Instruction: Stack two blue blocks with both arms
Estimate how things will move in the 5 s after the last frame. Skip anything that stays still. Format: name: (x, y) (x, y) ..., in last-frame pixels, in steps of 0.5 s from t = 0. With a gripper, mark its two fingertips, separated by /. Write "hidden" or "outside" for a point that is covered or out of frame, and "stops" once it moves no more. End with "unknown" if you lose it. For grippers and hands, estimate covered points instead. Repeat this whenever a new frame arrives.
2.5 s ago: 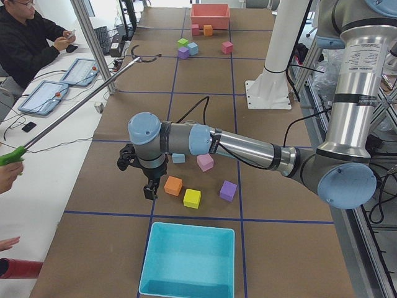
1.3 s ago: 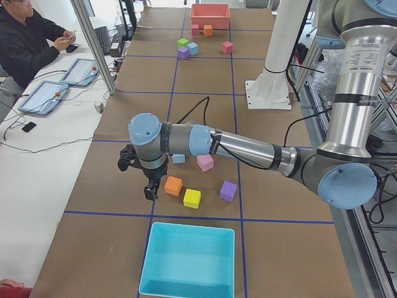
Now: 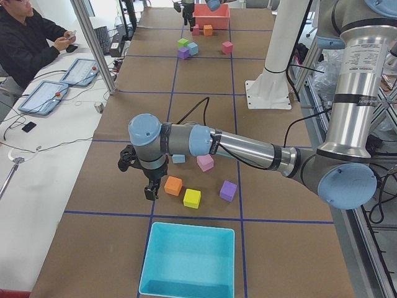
robot's right gripper: (191, 30)/(186, 24) (193, 34)/(188, 29) (195, 38)/(190, 34) (196, 41)/(191, 37) (197, 43)/(191, 38) (197, 45)/(191, 39) (195, 46)/(189, 41) (195, 47)/(189, 41) stops

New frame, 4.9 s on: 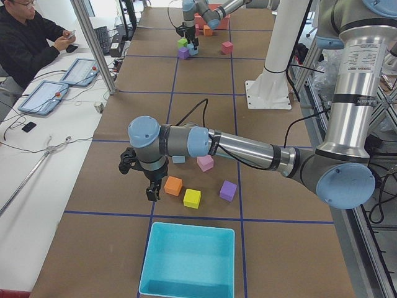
light blue block: (193, 48) (193, 48) (193, 48) (193, 48) (192, 47) (192, 44) (192, 39) (193, 40) (196, 45) (200, 51) (204, 56)
robot's left gripper: (158, 198)/(165, 176) (158, 198)/(165, 176) (157, 198)/(164, 176) (157, 197)/(164, 175) (159, 185)/(165, 165) (164, 169)/(167, 151) (168, 155)/(170, 139) (168, 152)/(169, 136) (167, 155)/(166, 140) (169, 155)/(167, 141) (172, 157)/(171, 143)
robot's right gripper: (196, 49)/(190, 44) (195, 51)/(189, 46) (194, 51)/(189, 47) (194, 51)/(190, 47) (194, 50)/(190, 47) (193, 48)/(189, 45) (194, 42)/(190, 38) (193, 42)/(191, 38) (196, 48)/(195, 45) (200, 54)/(199, 50) (204, 59)/(203, 55)

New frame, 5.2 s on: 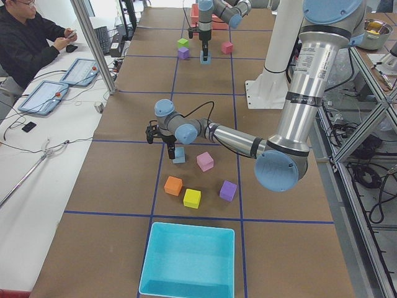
light blue block: (205, 58) (210, 62) (213, 66) (215, 70) (215, 74) (211, 78) (207, 83) (204, 87) (203, 88) stops
light blue block: (178, 155) (178, 155) (178, 155) (178, 154) (178, 154) (178, 152) (178, 151) (177, 149) (177, 148) (177, 142) (174, 122)
robot's left gripper: (173, 158)/(172, 144) (176, 159)/(175, 145) (178, 161)/(177, 147) (178, 161)/(178, 151) (178, 158)/(178, 150) (178, 157)/(178, 149) (177, 154)/(177, 146) (177, 154)/(177, 146) (177, 153)/(177, 145) (176, 147)/(176, 139) (177, 123)/(176, 116)
robot's right gripper: (205, 60)/(205, 56) (210, 65)/(210, 61) (213, 68)/(213, 63) (216, 71)/(215, 66) (216, 77)/(215, 72) (211, 84)/(211, 79) (207, 89)/(206, 84) (203, 89)/(203, 84) (202, 91)/(202, 86) (201, 91)/(201, 83) (200, 74)/(200, 66)

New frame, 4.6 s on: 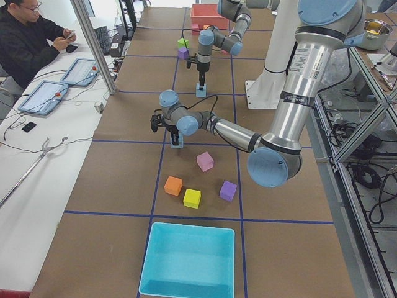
light blue block: (177, 140) (173, 117) (173, 96) (179, 84) (185, 82) (191, 80) (195, 80) (197, 81) (200, 82) stops
robot's left gripper: (176, 144)/(176, 136) (176, 118)/(176, 111) (170, 99)/(170, 93) (179, 87)/(179, 81) (188, 84)/(188, 78) (192, 83)/(192, 77) (194, 84)/(194, 79) (197, 85)/(197, 80) (200, 86)/(200, 81) (200, 86)/(200, 80) (200, 85)/(200, 77)
robot's right gripper: (201, 89)/(201, 81) (199, 69)/(199, 62) (186, 47)/(187, 41) (182, 37)/(182, 31) stops

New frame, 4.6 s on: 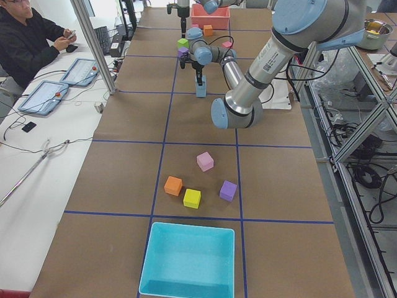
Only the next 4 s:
robot's left gripper: (200, 86)/(200, 80) (200, 85)/(201, 76) (199, 82)/(199, 72) (186, 83)/(188, 72) (163, 99)/(168, 86) (143, 130)/(151, 115) (146, 164)/(154, 145) (153, 182)/(163, 163) (153, 198)/(164, 178)
robot's right gripper: (184, 38)/(184, 32) (184, 38)/(184, 32) (184, 38)/(184, 32) (183, 34)/(182, 28) (180, 17)/(179, 10) (183, 6)/outside (194, 3)/outside (199, 4)/outside (199, 4)/outside

